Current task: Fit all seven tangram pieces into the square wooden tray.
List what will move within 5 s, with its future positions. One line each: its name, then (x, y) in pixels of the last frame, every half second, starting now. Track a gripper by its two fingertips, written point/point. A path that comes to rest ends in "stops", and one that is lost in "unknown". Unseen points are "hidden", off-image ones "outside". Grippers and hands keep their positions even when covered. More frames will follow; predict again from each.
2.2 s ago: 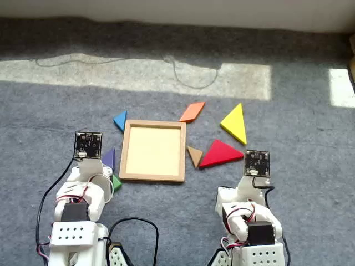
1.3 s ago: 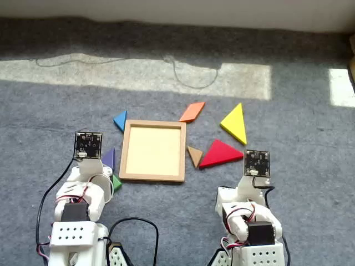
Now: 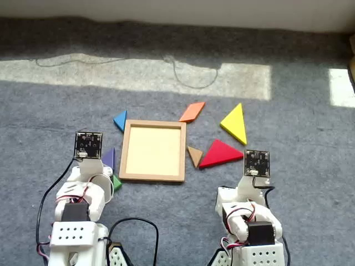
left gripper: (90, 168)/(97, 168) (80, 168)/(87, 168) (74, 168)/(83, 169) (74, 168)/(86, 170) (74, 168)/(90, 171) stops
right gripper: (243, 187)/(250, 187) (241, 173)/(249, 173) (238, 158)/(246, 157) (232, 139)/(241, 139) (226, 121)/(236, 120) (223, 127)/(242, 126) (223, 127)/(245, 125) (221, 123)/(246, 121) (218, 119)/(246, 116) (214, 116)/(245, 114) (216, 124)/(245, 122)

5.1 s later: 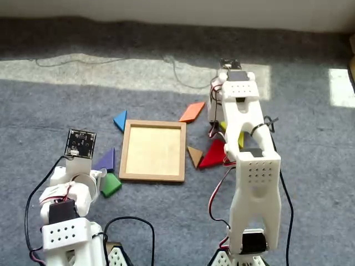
large yellow triangle: (235, 126) (235, 127) (235, 130) (235, 133) (235, 135) (234, 136) (234, 137) (228, 128) (204, 140) (188, 149) (178, 154)
right gripper: (216, 125)/(245, 123) (216, 123)/(246, 122) (219, 125)/(248, 125) (218, 132)/(247, 129) (218, 137)/(246, 129) (218, 139)/(245, 130) (218, 140)/(244, 132) (210, 130)/(238, 123) (185, 144)/(212, 135) (171, 150)/(197, 145) (161, 153)/(187, 151)

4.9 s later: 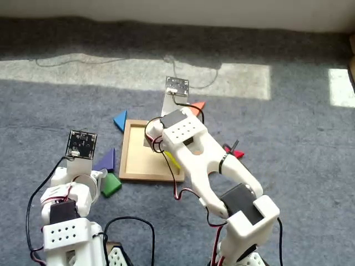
large yellow triangle: (177, 154) (178, 156) (178, 158) (179, 158) (180, 160) (177, 159) (175, 159) (172, 160) (169, 162) (171, 162) (175, 158)
right gripper: (161, 152)/(187, 151) (161, 156)/(187, 152) (161, 159)/(187, 152) (162, 161)/(187, 151) (165, 160)/(191, 150) (164, 151)/(190, 143) (175, 150)/(195, 144) (186, 163)/(197, 158) (174, 174)/(183, 169) (163, 176)/(171, 170) (168, 169)/(176, 164)

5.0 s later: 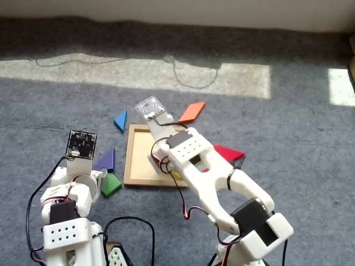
right gripper: (168, 169)/(176, 164) (165, 168)/(173, 163) (173, 159)/(181, 154) (181, 145)/(190, 142) (196, 134)/(207, 133) (211, 137)/(227, 141) (210, 140)/(233, 150) (210, 143)/(239, 159) (210, 144)/(238, 160) (212, 141)/(234, 154) (212, 140)/(237, 148)

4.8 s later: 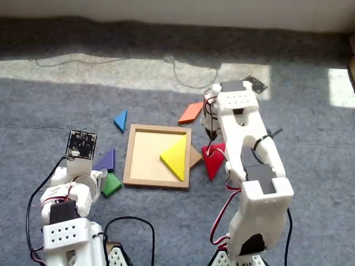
large red triangle: (215, 156) (215, 156) (215, 156) (217, 158) (219, 162) (217, 169) (216, 176) (216, 176) (216, 176) (214, 177) (208, 181)
small brown triangle: (194, 157) (194, 157) (194, 157) (194, 158) (194, 160) (194, 172) (194, 183) (194, 183) (194, 184) (192, 187) (189, 193)
right gripper: (212, 138)/(235, 149) (212, 143)/(240, 148) (202, 140)/(240, 149) (199, 150)/(234, 153) (203, 155)/(232, 155) (210, 159)/(238, 157) (216, 163)/(244, 159) (209, 178)/(236, 168) (206, 185)/(231, 172) (203, 186)/(226, 174) (200, 184)/(220, 173)

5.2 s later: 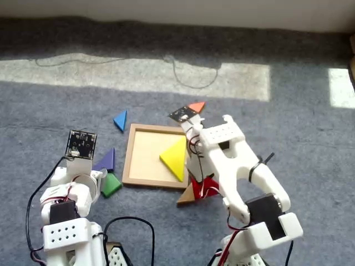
large red triangle: (205, 182) (204, 182) (196, 177) (170, 163) (159, 146) (159, 139) stops
right gripper: (199, 183)/(217, 173) (197, 183)/(216, 173) (190, 181)/(208, 168) (165, 170)/(181, 157) (153, 154)/(168, 141) (158, 150)/(175, 136) (177, 158)/(194, 147) (203, 135)/(223, 131) (194, 126)/(213, 124) (185, 117)/(203, 116) (183, 115)/(201, 115)

